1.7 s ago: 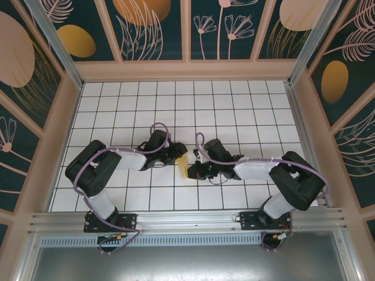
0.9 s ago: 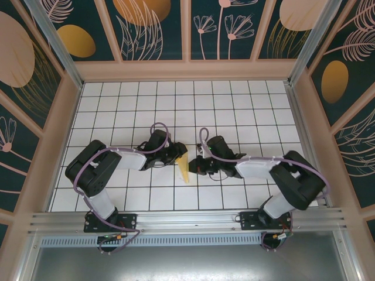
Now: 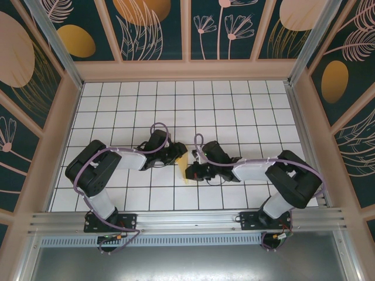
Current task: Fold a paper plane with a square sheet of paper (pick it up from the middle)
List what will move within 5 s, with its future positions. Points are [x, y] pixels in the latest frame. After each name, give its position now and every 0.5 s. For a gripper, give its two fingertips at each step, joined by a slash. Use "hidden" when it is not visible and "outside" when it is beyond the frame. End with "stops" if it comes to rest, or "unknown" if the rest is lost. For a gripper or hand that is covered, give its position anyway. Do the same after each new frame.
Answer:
robot's left gripper: [181, 156]/[186, 151] [181, 156]/[186, 151] [176, 150]/[182, 146] [172, 145]/[179, 141] [166, 134]/[172, 131] [182, 150]/[183, 149] [179, 154]/[179, 154] [178, 148]/[182, 146] [179, 153]/[181, 152] [180, 156]/[182, 155] [173, 148]/[175, 148]

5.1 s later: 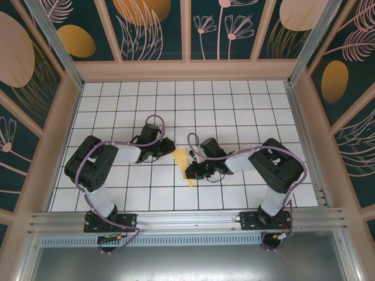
robot's left gripper: [173, 148]/[174, 147] [169, 139]/[171, 138] [184, 148]/[186, 147] [182, 154]/[185, 153] [182, 154]/[184, 153] [182, 154]/[184, 153] [178, 152]/[183, 150] [168, 141]/[177, 138] [164, 150]/[176, 147] stops
robot's right gripper: [185, 178]/[185, 178] [185, 177]/[185, 177] [185, 177]/[185, 177] [186, 176]/[186, 176] [185, 177]/[185, 177] [189, 189]/[189, 189] [194, 181]/[194, 181] [201, 166]/[206, 167] [204, 162]/[210, 163] [202, 162]/[208, 163] [187, 171]/[189, 171]

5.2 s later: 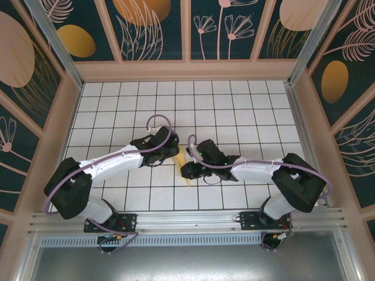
robot's left gripper: [163, 151]/[174, 148] [159, 152]/[169, 148] [167, 151]/[173, 148] [180, 151]/[185, 149] [177, 156]/[182, 153] [178, 155]/[183, 152] [178, 155]/[182, 152] [178, 155]/[183, 152] [178, 153]/[183, 151] [177, 145]/[184, 142] [174, 151]/[179, 149]
robot's right gripper: [181, 173]/[182, 173] [177, 171]/[178, 170] [183, 171]/[184, 171] [183, 171]/[184, 171] [182, 168]/[184, 168] [181, 171]/[183, 171] [190, 182]/[192, 182] [181, 169]/[183, 169] [186, 174]/[186, 174] stops

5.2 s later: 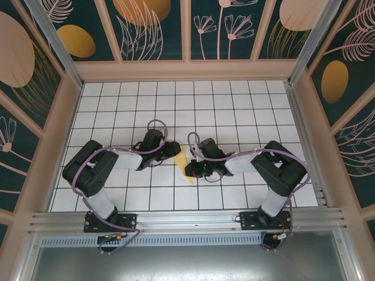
yellow paper plane: [182, 161] [181, 161] [181, 161] [180, 161] [180, 161] [180, 162] [179, 162] [179, 162] [183, 148] [188, 140] [190, 141]
robot's left gripper: [174, 150]/[179, 148] [163, 143]/[170, 140] [156, 137]/[166, 132] [165, 154]/[177, 150] [167, 158]/[173, 156] [167, 159]/[169, 158] [167, 159]/[169, 158] [167, 159]/[168, 158] [158, 150]/[165, 147] [153, 151]/[160, 147] [151, 150]/[158, 147]
robot's right gripper: [185, 174]/[185, 174] [185, 174]/[185, 174] [187, 160]/[192, 160] [196, 161]/[202, 162] [187, 164]/[194, 165] [184, 167]/[191, 168] [180, 169]/[186, 169] [178, 171]/[181, 171] [185, 158]/[186, 158] [193, 144]/[193, 144] [191, 146]/[194, 146]

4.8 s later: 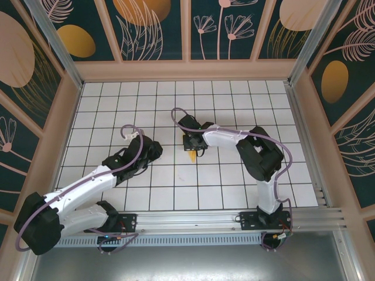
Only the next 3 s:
robot's left gripper: [151, 150]/[158, 147] [151, 151]/[159, 147] [151, 151]/[159, 147] [150, 149]/[157, 145] [123, 140]/[142, 131] [94, 141]/[116, 133] [92, 134]/[113, 127]
robot's right gripper: [192, 145]/[193, 145] [190, 146]/[194, 145] [188, 146]/[194, 146] [185, 138]/[195, 137] [240, 113]/[256, 118] [259, 131]/[273, 135] [254, 130]/[268, 132]

